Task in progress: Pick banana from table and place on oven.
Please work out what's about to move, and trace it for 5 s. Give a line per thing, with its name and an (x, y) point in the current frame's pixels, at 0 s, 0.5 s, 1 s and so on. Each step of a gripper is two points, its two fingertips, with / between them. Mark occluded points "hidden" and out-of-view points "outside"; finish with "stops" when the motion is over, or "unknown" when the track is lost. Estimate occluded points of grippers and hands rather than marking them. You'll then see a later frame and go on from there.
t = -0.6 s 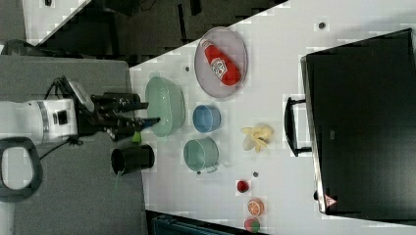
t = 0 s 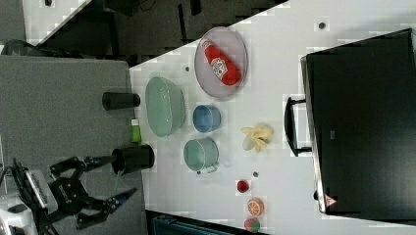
peeled plush banana: (257, 138) (257, 138) (257, 138) (257, 137) (256, 136) (238, 135) (212, 131) (182, 125) (215, 128) (283, 135) (346, 141)
black robot gripper: (116, 158)/(137, 189) (167, 148)/(185, 176) (218, 139)/(232, 164) (250, 133)/(260, 152) (250, 133)/(255, 142) (234, 133)/(238, 140) (207, 130)/(212, 139) (174, 125)/(181, 135) (207, 128)/(214, 140) (275, 137)/(283, 148) (338, 144)/(346, 155)

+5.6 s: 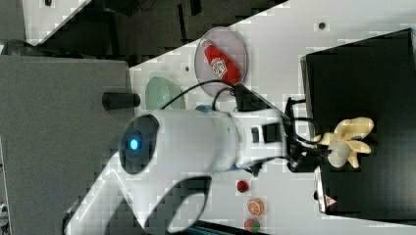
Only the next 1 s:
black robot gripper: (323, 140)/(332, 153) (221, 119)/(235, 136) (159, 106)/(177, 126)

